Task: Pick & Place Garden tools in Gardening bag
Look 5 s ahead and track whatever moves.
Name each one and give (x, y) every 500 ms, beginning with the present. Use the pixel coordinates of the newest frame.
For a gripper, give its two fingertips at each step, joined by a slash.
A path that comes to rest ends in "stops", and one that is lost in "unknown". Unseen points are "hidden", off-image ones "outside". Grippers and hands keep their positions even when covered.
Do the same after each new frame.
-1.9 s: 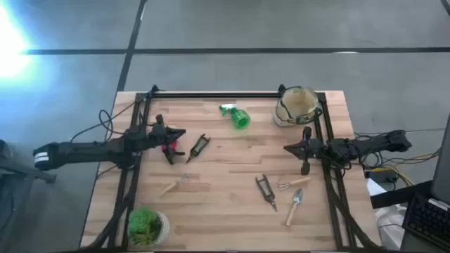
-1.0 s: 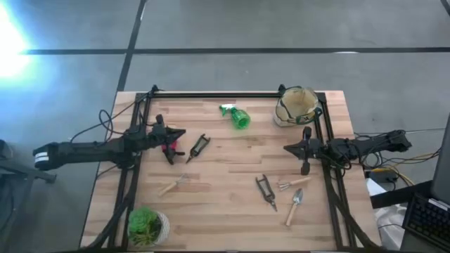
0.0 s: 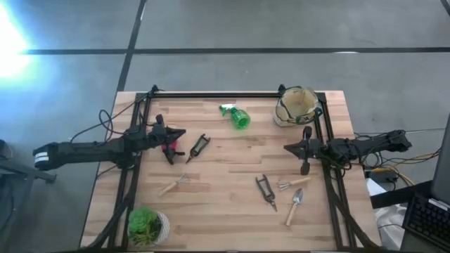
robot's right gripper: (284, 147)/(284, 147) (304, 130)/(304, 130) (299, 114)/(299, 114) (301, 102)/(301, 102) (287, 104)/(287, 104) (271, 112)/(271, 112) (281, 116)/(281, 116) (285, 113)/(285, 113) (286, 109)/(286, 109) (281, 103)/(281, 103) (283, 102)/(283, 102)

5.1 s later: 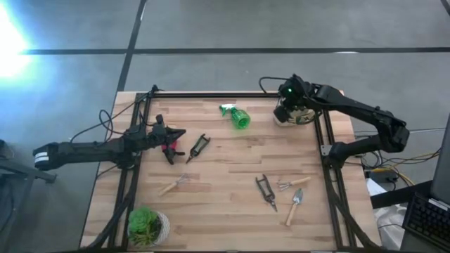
robot's left gripper: (186, 131)/(186, 131) (186, 131)/(186, 131) (186, 131)/(186, 131) (186, 131)/(186, 131) (186, 131)/(186, 131) (186, 131)/(186, 131) (186, 131)/(186, 131) (186, 131)/(186, 131) (186, 131)/(186, 131) (182, 141)/(182, 142) (182, 141)/(182, 141)
robot's right gripper: (284, 103)/(284, 103) (282, 106)/(287, 103) (282, 107)/(288, 104) (282, 107)/(287, 104) (282, 106)/(287, 103) (275, 101)/(279, 97) (257, 100)/(258, 97) (249, 104)/(249, 104) (249, 117)/(249, 117) (260, 132)/(260, 132) (260, 142)/(260, 142)

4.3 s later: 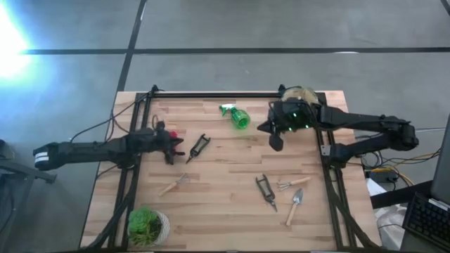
robot's left gripper: (183, 141)/(183, 141) (182, 141)/(182, 142) (185, 135)/(185, 135) (185, 129)/(186, 129) stops
robot's right gripper: (258, 129)/(258, 129) (260, 135)/(260, 135) (265, 154)/(265, 154) (273, 167)/(273, 167) (271, 177)/(271, 177) (268, 183)/(268, 183) (266, 183)/(269, 179) (266, 182)/(269, 178) stops

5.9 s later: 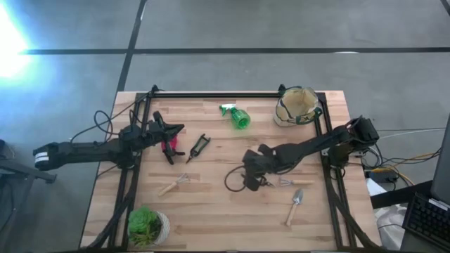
dark green pruning shears: (257, 179) (255, 169) (267, 143) (278, 117) (284, 110) (290, 103) (294, 100) (295, 103) (295, 106) stops
robot's right gripper: (247, 169)/(248, 169) (246, 160)/(247, 159) (260, 134)/(260, 134) (273, 117)/(273, 116) (282, 93)/(282, 92) (285, 82)/(286, 81) (295, 82)/(296, 81) (291, 87)/(291, 87) (292, 89)/(292, 89) (292, 94)/(292, 94) (290, 99)/(290, 99)

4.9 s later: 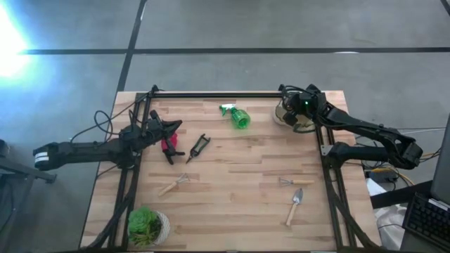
dark green pruning shears: (294, 108) (292, 108) (296, 107) (297, 108) (298, 109) (300, 112) (300, 114) stops
robot's right gripper: (290, 99)/(290, 99) (291, 98)/(291, 98) (292, 91)/(293, 91) (292, 91)/(292, 91) (293, 96)/(293, 96) (294, 100)/(294, 99) (292, 103)/(292, 103) (292, 104)/(292, 103) (291, 104)/(292, 103) (291, 106)/(294, 102) (293, 97)/(297, 92)

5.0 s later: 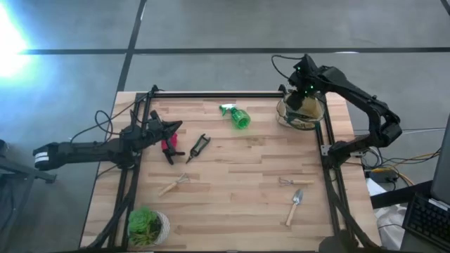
robot's right gripper: (293, 97)/(297, 92) (298, 93)/(303, 90) (290, 99)/(294, 97) (286, 101)/(290, 99) (282, 106)/(287, 103) (282, 107)/(285, 105) (283, 107)/(283, 107) (283, 107)/(283, 107) (280, 110)/(280, 110) (276, 121)/(276, 121) (272, 132)/(272, 132)

